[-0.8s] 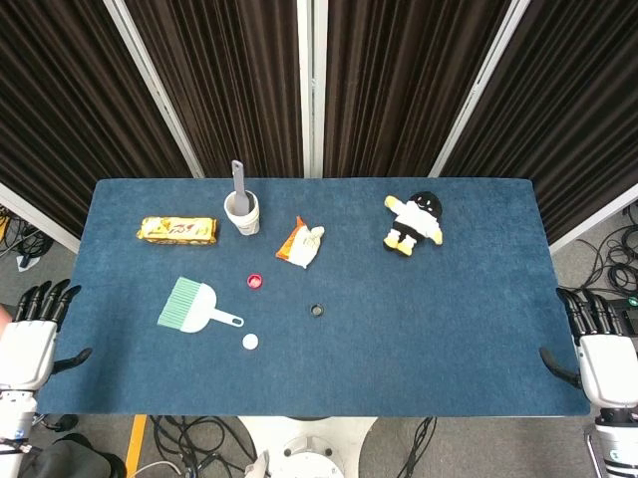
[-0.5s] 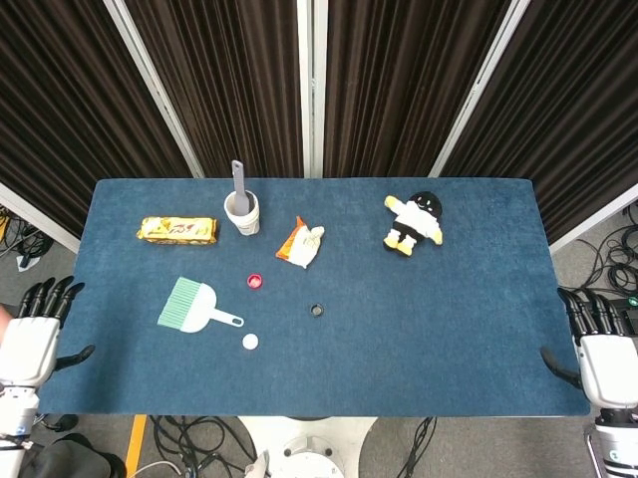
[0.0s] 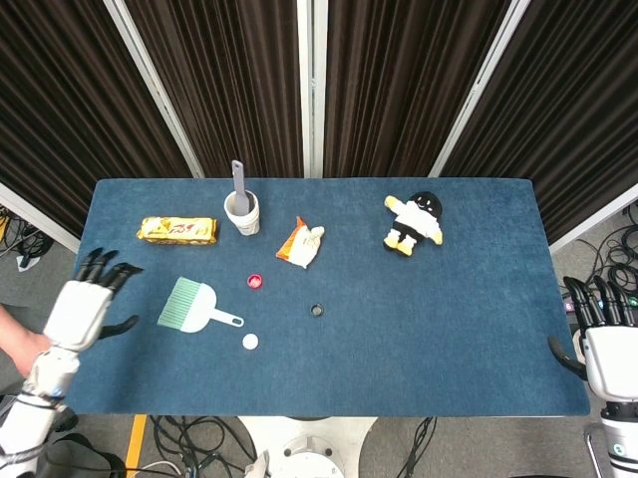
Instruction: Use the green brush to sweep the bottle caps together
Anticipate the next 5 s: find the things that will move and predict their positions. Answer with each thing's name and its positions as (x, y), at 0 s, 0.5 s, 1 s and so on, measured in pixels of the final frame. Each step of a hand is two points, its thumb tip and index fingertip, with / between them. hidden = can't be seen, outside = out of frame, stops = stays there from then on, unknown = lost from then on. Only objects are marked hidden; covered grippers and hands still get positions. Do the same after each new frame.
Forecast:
green hand brush: (193, 307) (193, 307) (193, 307) (193, 307) (193, 307) (196, 307) (209, 287) (235, 274) (257, 284) (283, 304) (319, 310)
left robot hand: (138, 318)/(142, 270) (212, 328)/(231, 292) (215, 325)/(235, 296) (217, 322)/(237, 300) (217, 321)/(235, 302) (218, 318)/(231, 297) (226, 292)/(236, 269) (251, 277)/(261, 255) (275, 287)/(286, 266) (312, 312)/(317, 291) (339, 314)/(349, 293)
right robot hand: (550, 337)/(565, 278) (555, 338)/(572, 278) (559, 339)/(577, 280) (561, 341)/(581, 281) (562, 343)/(583, 283) (563, 344)/(584, 284) (564, 345)/(586, 285) (568, 345)/(591, 286) (569, 347)/(591, 287) (571, 350)/(593, 290) (573, 350)/(597, 289)

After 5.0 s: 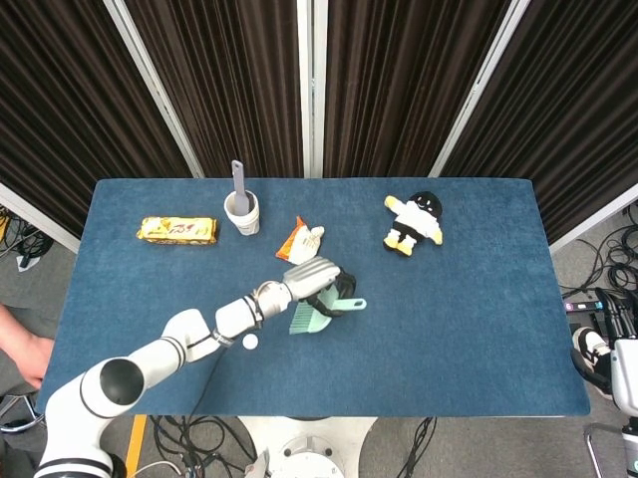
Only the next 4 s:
green hand brush: (319, 310) (267, 296) (237, 321) (253, 332) (290, 322) (323, 312) (268, 290) (236, 286) (234, 291)
white bottle cap: (250, 342) (250, 342) (250, 342) hidden hidden hidden (312, 320) stops
left robot hand: (339, 314)/(349, 293) (282, 291)/(287, 269) (254, 316)/(251, 295) (269, 329)/(267, 307) (307, 319)/(305, 297) (341, 308)/(339, 287) (290, 294)/(292, 274) (262, 302)/(275, 267) (195, 297)/(198, 245)
right robot hand: (573, 350)/(597, 289) (567, 338)/(586, 277) (565, 334)/(584, 272) (571, 337)/(593, 276) (579, 347)/(599, 278) (588, 357)/(605, 280) (576, 345)/(595, 278) (572, 339)/(594, 279) (559, 340)/(576, 279)

